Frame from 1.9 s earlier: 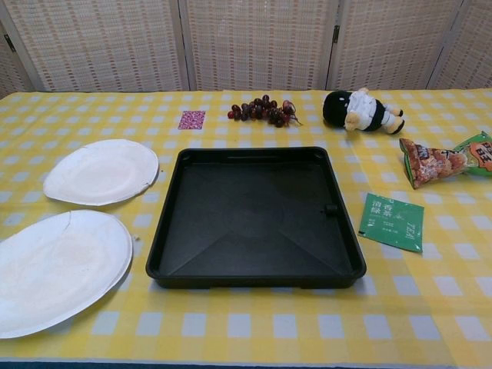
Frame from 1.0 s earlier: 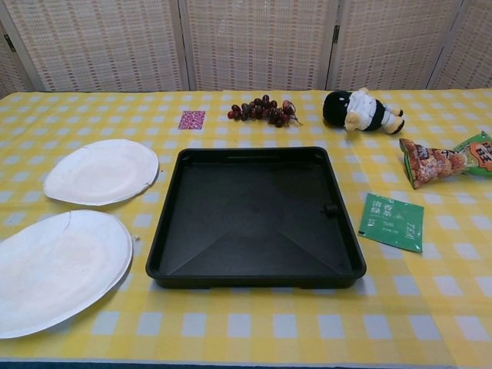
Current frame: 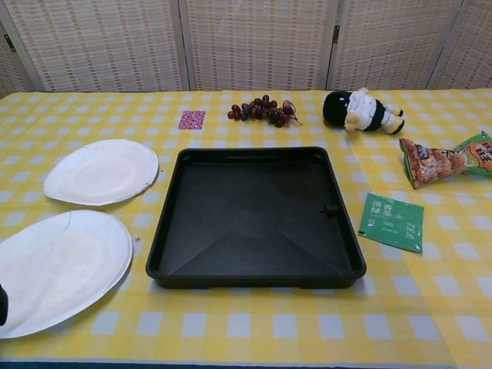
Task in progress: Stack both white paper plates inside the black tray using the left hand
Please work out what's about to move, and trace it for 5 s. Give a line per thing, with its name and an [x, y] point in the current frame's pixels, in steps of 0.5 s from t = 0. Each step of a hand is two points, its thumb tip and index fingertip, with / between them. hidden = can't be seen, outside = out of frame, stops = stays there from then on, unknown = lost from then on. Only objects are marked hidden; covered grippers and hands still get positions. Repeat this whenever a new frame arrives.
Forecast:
white paper plate: [51, 273] [51, 273] [54, 266] [59, 259] [38, 200] [26, 134] [69, 132] [146, 160] [206, 175] [240, 187] [259, 200]
white paper plate: [102, 172] [102, 172] [102, 172] [102, 172] [103, 166] [103, 148] [111, 165] stops
left robot hand: [0, 350]/[2, 323] [2, 341]/[15, 317] [13, 326]/[18, 307] [15, 309]/[18, 301] outside outside outside [88, 169]/[90, 161] [165, 179]/[168, 172] [206, 190]/[209, 183] [212, 227]/[239, 172]

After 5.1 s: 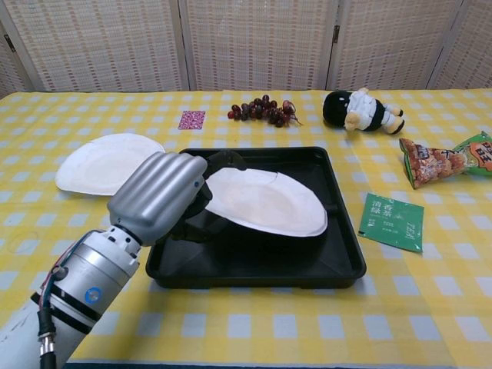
white paper plate: [263, 202] [261, 214] stops
white paper plate: [111, 165] [111, 165] [111, 165] [111, 165] [111, 165] [113, 165] [121, 143] [133, 123] [184, 136] [236, 174] [257, 195]
left robot hand: [211, 236]/[244, 168] [176, 226]/[196, 164] [100, 193]/[113, 164] [79, 199]/[89, 180] [83, 201]/[92, 184] [95, 198]/[92, 191] [99, 180]/[94, 176] [103, 170]/[96, 165] [142, 189]/[137, 183] [188, 226]/[189, 218] [218, 241]/[215, 235]

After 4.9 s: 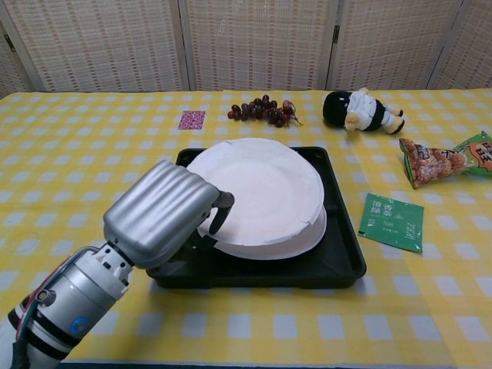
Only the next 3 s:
white paper plate: [254, 192] [270, 206] [269, 207] [273, 217] stops
left robot hand: [214, 239]/[211, 233] [233, 251]/[231, 245] [235, 250]/[233, 244] [235, 261]/[262, 210] [200, 232]/[232, 167] [104, 197]/[125, 129] [0, 181]/[5, 111]

